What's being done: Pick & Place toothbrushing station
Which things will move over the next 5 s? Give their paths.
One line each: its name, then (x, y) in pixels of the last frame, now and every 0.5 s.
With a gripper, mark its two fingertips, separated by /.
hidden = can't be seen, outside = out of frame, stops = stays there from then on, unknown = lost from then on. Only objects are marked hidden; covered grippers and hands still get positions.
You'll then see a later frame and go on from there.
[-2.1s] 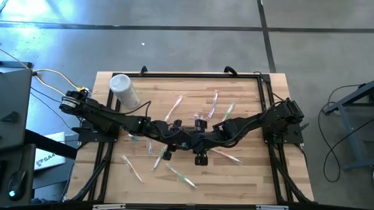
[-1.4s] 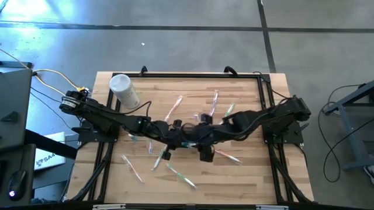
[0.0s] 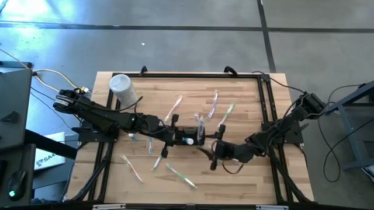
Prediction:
robot's left gripper: (190, 139)/(189, 142) (192, 139)/(191, 142) (192, 138)/(191, 141) (192, 136)/(191, 141) (191, 129)/(189, 141) (187, 128)/(184, 140) (190, 130)/(186, 141) (194, 129)/(190, 141) (195, 130)/(191, 141) (194, 135)/(192, 139) (194, 135)/(192, 139)
robot's right gripper: (197, 148)/(199, 138) (191, 145)/(193, 134) (189, 143)/(189, 137) (188, 141)/(188, 138) (191, 137)/(191, 135) (193, 137)/(193, 135) (191, 138)/(191, 135) (191, 138)/(191, 136) (192, 138)/(192, 136) (192, 138)/(192, 136) (192, 138)/(193, 131)

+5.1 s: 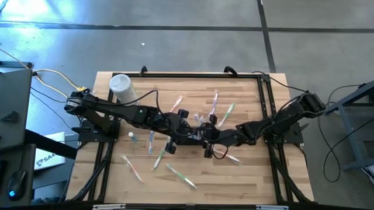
robot's right gripper: (192, 138)/(194, 129) (201, 139)/(204, 127) (205, 139)/(209, 127) stops

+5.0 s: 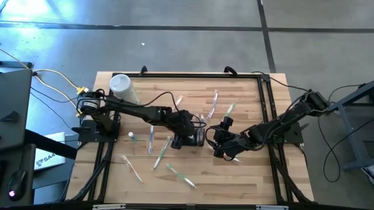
robot's left gripper: (193, 136)/(192, 139) (193, 137)/(192, 140) (193, 136)/(191, 140) (193, 136)/(191, 140) (193, 136)/(191, 140) (195, 135)/(193, 140) (193, 132)/(191, 137) (189, 129)/(187, 135) (167, 119)/(166, 125) (160, 105)/(161, 110) (166, 106)/(168, 110)

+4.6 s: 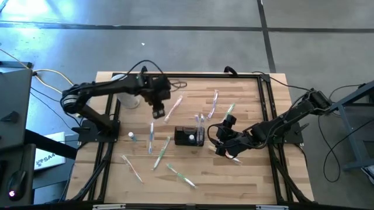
pink wrapped toothbrush: (174, 109) (174, 109) (174, 109) (174, 109) (171, 107) (167, 99) (168, 108) (171, 135) (176, 153) (181, 156) (187, 153)
robot's left gripper: (162, 104)/(163, 108) (166, 108)/(168, 112) (168, 110)/(171, 113) (167, 112)/(169, 116) (165, 112)/(165, 113) (162, 98)/(162, 98) (161, 95)/(161, 95) (168, 132)/(168, 132) (178, 150)/(178, 150) (182, 154)/(182, 154) (187, 149)/(187, 149)
robot's right gripper: (209, 137)/(213, 126) (209, 137)/(213, 126) (210, 137)/(214, 126) (211, 136)/(215, 125) (211, 138)/(215, 127) (211, 138)/(215, 127) (205, 142)/(209, 131) (198, 154)/(197, 142) (191, 155)/(189, 143) (186, 144)/(186, 133) (186, 142)/(187, 131)

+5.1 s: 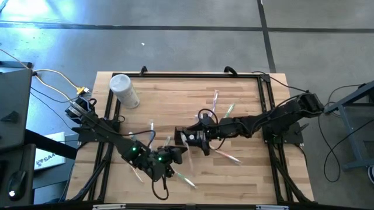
pink wrapped toothbrush: (188, 152) (188, 150) (188, 148) (188, 146) (189, 144) (191, 142) (201, 130) stops
robot's left gripper: (188, 148)/(188, 148) (188, 146)/(188, 146) (189, 142)/(189, 142) (190, 142)/(190, 142) (190, 142)/(190, 142) (191, 142)/(189, 143) (180, 134)/(178, 140) (167, 120)/(165, 129) (170, 115)/(168, 123) (173, 116)/(172, 123) (176, 115)/(175, 122)
robot's right gripper: (186, 142)/(187, 131) (186, 142)/(186, 131) (186, 142)/(186, 133) (186, 139)/(186, 135) (186, 138)/(186, 137) (186, 138)/(186, 137) (198, 128)/(198, 126) (202, 122)/(203, 120) (201, 122)/(202, 120) (196, 126)/(197, 125) (198, 124)/(199, 122)

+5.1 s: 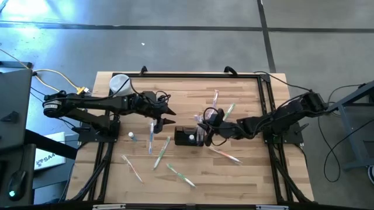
robot's right gripper: (198, 124)/(199, 122) (197, 125)/(198, 123) (198, 124)/(200, 121) (202, 127)/(204, 121) (220, 151)/(220, 143) (220, 155)/(219, 147) (219, 153)/(219, 145) (220, 155)/(220, 148) (219, 154)/(219, 147) (222, 147)/(222, 146) (230, 143)/(230, 143)

